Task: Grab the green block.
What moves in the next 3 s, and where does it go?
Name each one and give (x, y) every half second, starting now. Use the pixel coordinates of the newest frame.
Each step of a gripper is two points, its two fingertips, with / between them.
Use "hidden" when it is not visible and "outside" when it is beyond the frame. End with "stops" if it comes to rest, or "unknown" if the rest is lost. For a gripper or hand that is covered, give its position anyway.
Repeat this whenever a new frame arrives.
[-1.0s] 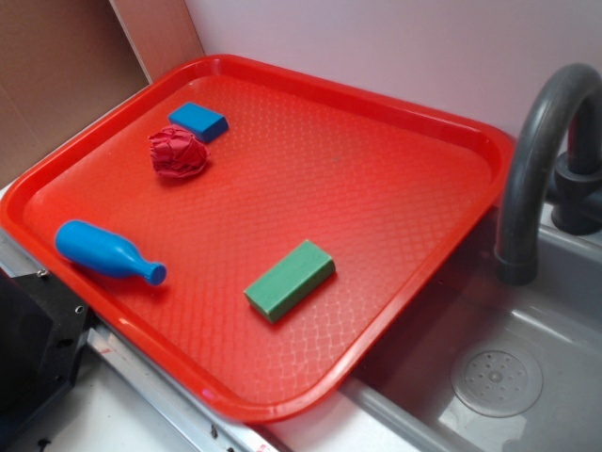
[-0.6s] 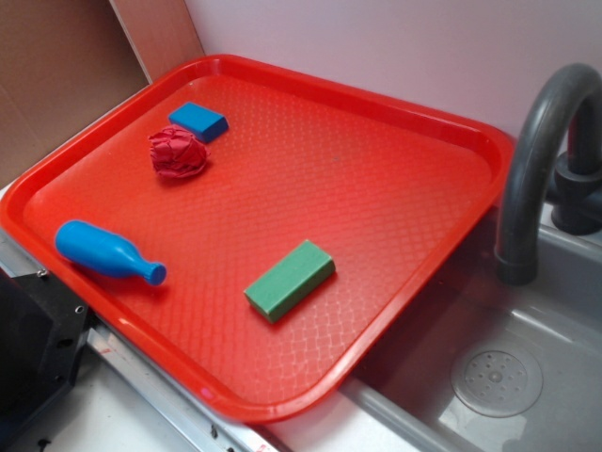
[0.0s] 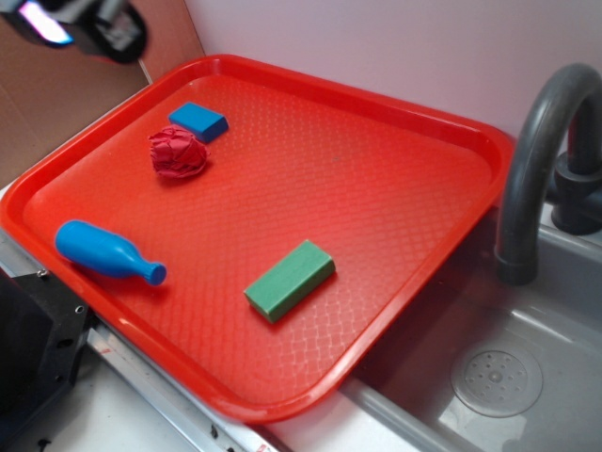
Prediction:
green block: (290, 281) (290, 281) (290, 281) (290, 281) (292, 282) (283, 280) (233, 206)
robot's right gripper: (74, 46)/(125, 57) (192, 119)/(236, 135) (240, 179)/(289, 212) (260, 245)/(312, 288) (269, 277)/(319, 324) (296, 296)/(333, 333) (234, 227)/(268, 259)

